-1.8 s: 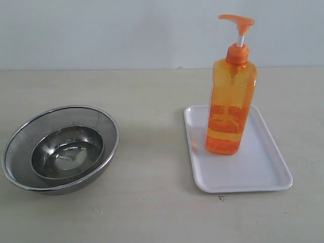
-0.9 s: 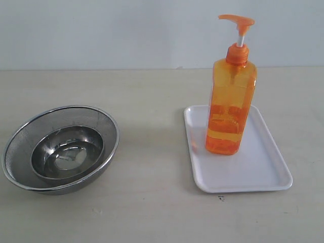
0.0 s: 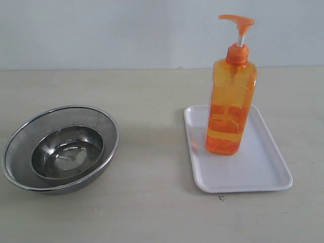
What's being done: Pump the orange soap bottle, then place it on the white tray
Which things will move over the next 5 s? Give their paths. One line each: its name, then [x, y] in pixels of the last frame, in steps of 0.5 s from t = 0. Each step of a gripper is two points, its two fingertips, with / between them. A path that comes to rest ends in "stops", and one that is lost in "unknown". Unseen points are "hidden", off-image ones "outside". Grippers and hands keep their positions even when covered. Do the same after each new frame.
orange soap pump bottle: [231, 97] [231, 97] [231, 97] [231, 97] [231, 97] [231, 97] [231, 97] [230, 97] [229, 97] [230, 99] [238, 103]
robot's right gripper: outside outside [288, 42]/[290, 42] [303, 50]/[305, 49] [245, 61]/[284, 51] [214, 60]/[248, 53] [227, 55]/[251, 52] [227, 56]/[246, 52] [222, 56]/[240, 51] [222, 57]/[241, 51] [232, 62]/[251, 56]

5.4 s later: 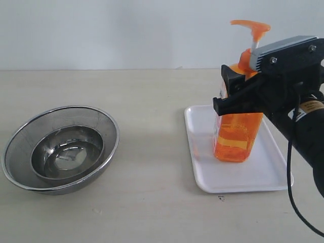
robot's right gripper: [223, 70]/[258, 59] [234, 69]/[272, 59] [228, 71]/[265, 60] [225, 69]/[261, 56] [238, 52]/[277, 42] [287, 81]/[298, 80] [292, 123]/[292, 123] [292, 124]/[292, 124] [295, 128]/[295, 128] outside outside

